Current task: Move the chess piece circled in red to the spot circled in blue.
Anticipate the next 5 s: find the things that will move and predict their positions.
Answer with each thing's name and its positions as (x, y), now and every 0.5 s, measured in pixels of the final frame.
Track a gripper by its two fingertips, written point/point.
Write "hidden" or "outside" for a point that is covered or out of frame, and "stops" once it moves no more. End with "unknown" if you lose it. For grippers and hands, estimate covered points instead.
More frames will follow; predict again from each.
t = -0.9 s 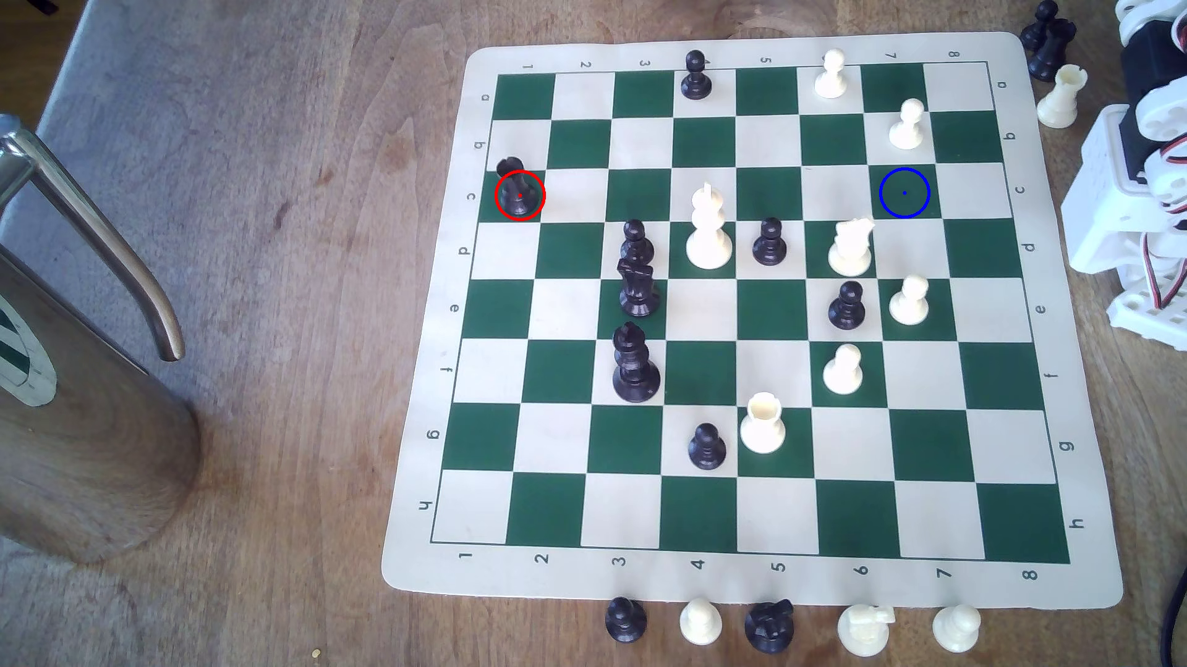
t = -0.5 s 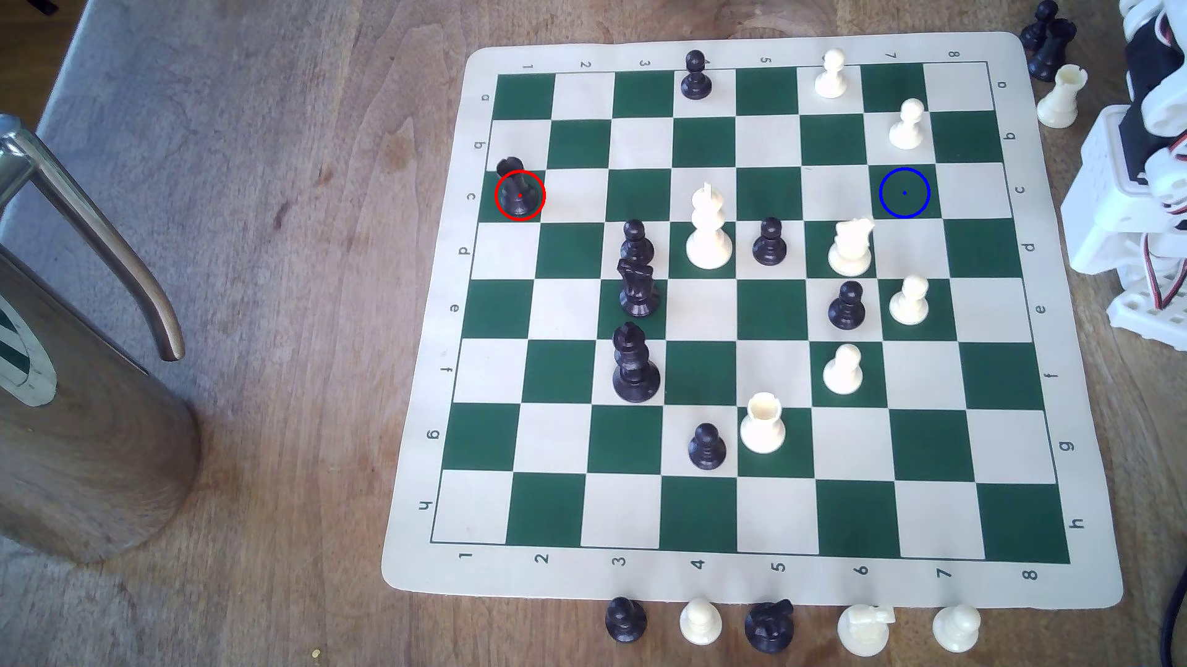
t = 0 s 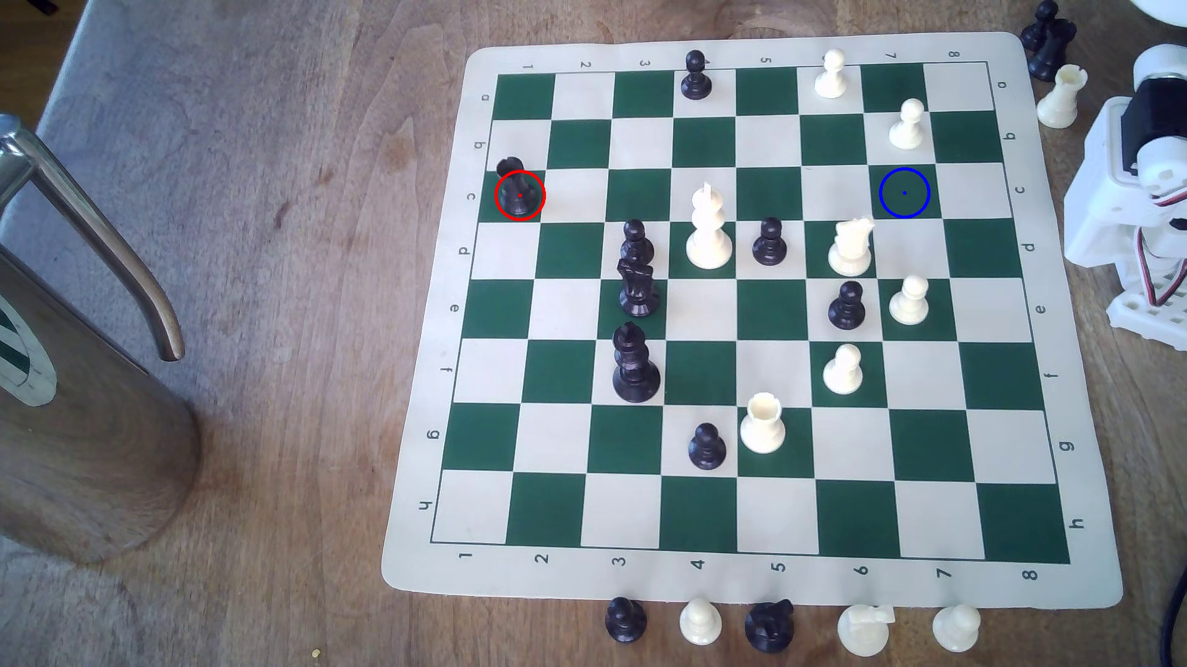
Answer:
black chess piece: (517, 187) (517, 187) (517, 187) (517, 187) (517, 187) (517, 187) (517, 187) (517, 187) (517, 188) (506, 151) (578, 114)
gripper: outside (781, 7)/(781, 3) (642, 65)/(649, 41) (540, 81)/(554, 58) (491, 125)/(511, 98) (504, 160)/(523, 133) (493, 186)/(511, 158) (493, 191)/(504, 174) (498, 193)/(503, 184) (472, 153)/(477, 145) (551, 98)/(556, 89)

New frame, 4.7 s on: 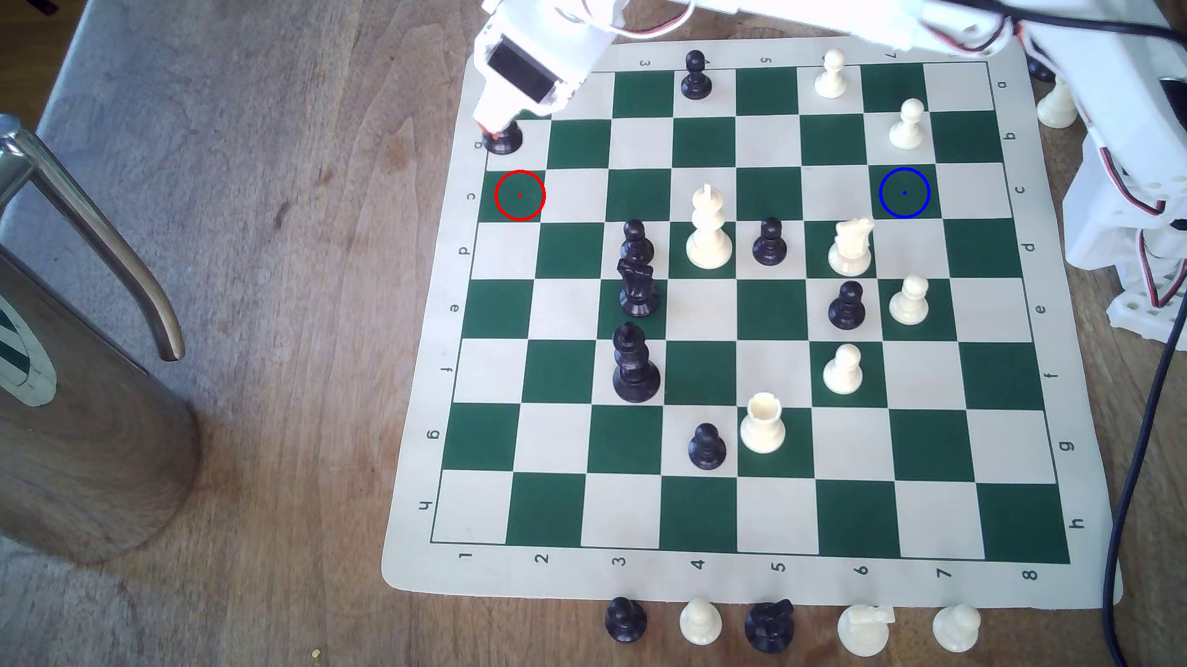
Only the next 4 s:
black chess piece: (499, 126) (630, 106) (751, 98) (838, 119) (890, 153) (904, 173) (905, 182) stops
gripper: (484, 132)/(489, 123) (618, 88)/(623, 79) (740, 73)/(745, 65) (827, 121)/(832, 113) (875, 154)/(880, 146) (883, 166)/(887, 158) (888, 177)/(892, 169) (886, 185)/(890, 177) (884, 189)/(895, 166)

